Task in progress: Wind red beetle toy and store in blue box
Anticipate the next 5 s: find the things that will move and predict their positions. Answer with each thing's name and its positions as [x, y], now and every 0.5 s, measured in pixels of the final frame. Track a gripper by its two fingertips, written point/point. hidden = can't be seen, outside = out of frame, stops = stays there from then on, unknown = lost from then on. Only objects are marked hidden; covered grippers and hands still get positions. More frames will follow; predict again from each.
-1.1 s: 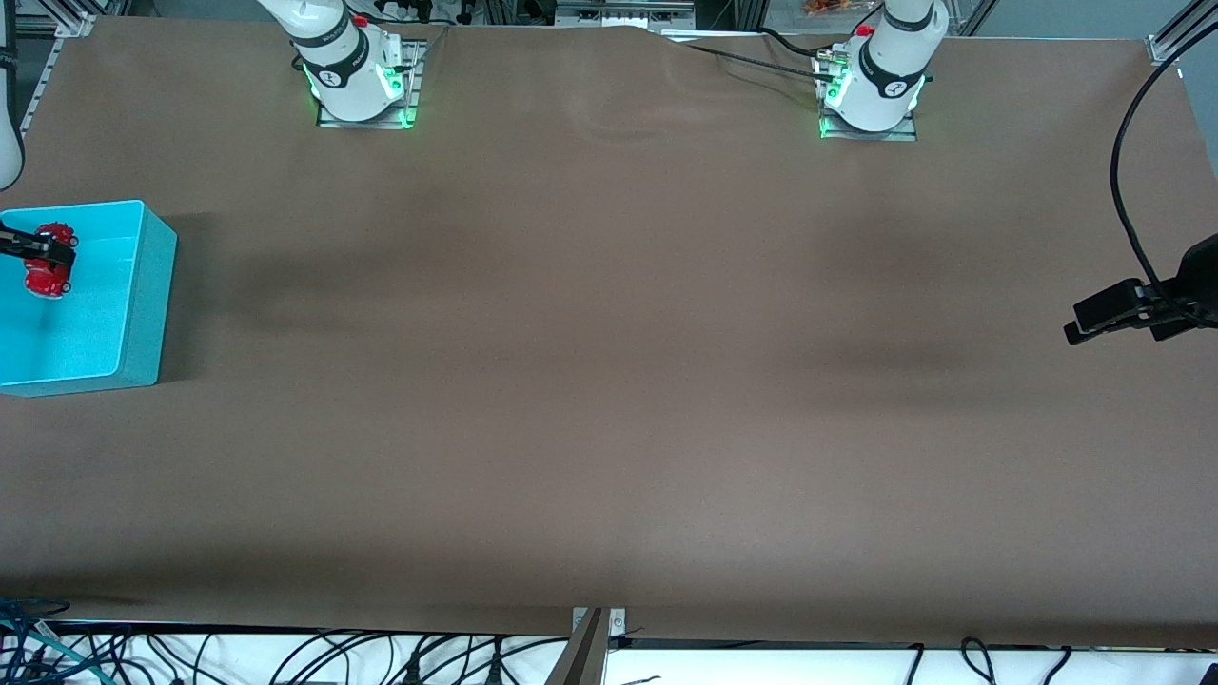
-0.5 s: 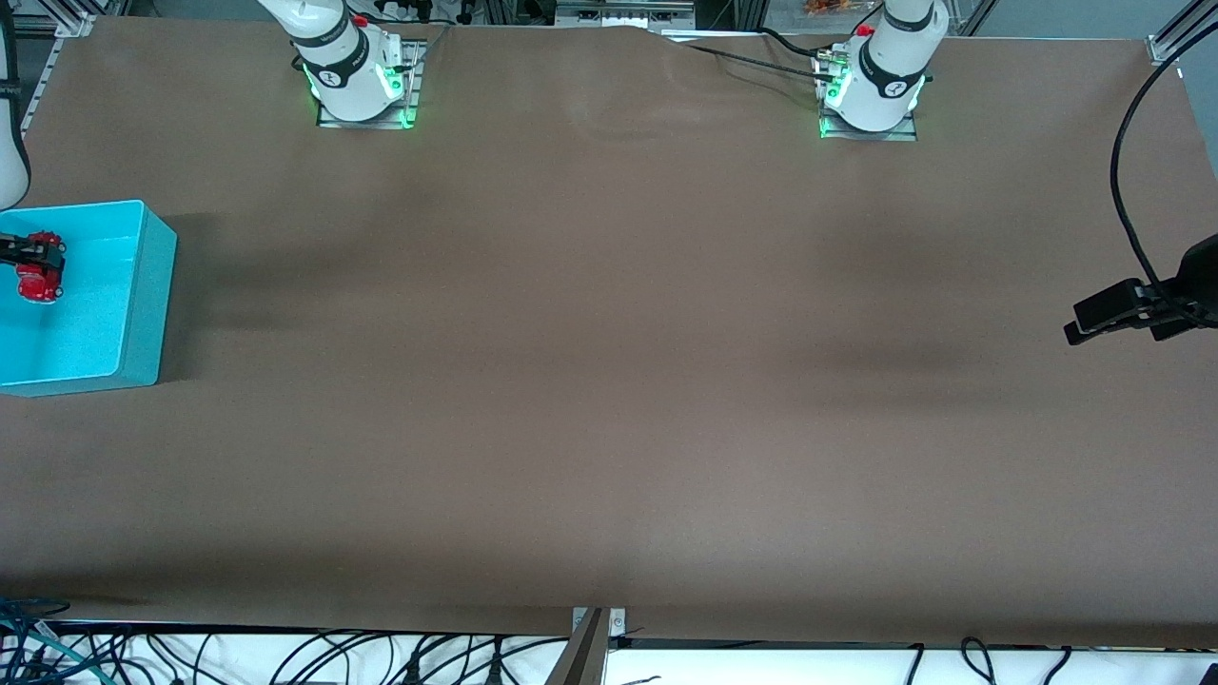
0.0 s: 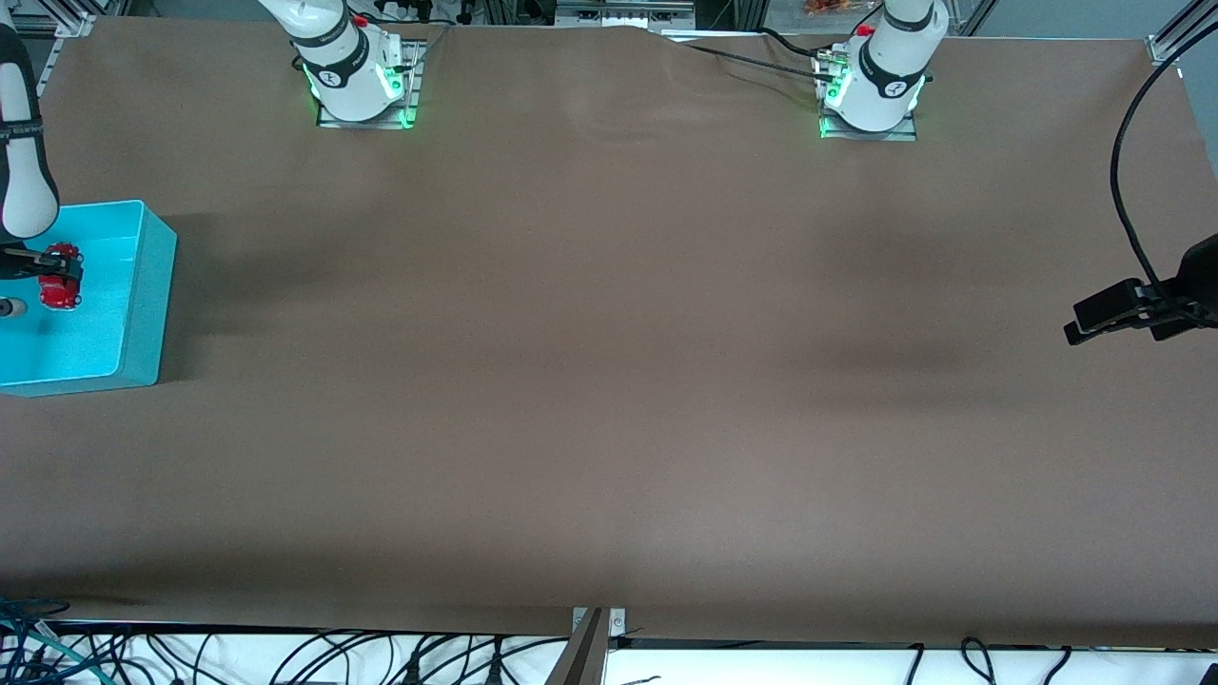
red beetle toy car: [61, 276] [86, 280] [91, 284] [97, 284] [109, 287] stops
left gripper: [78, 274]/[76, 266] [101, 280]/[97, 274] [109, 284]/[103, 278] [112, 284]/[107, 278] [119, 280]/[114, 272] [105, 271]/[103, 263] [90, 254]/[86, 245] [75, 232]/[71, 222] [64, 213]/[62, 204] [76, 204]/[75, 194] [137, 218]/[138, 207]

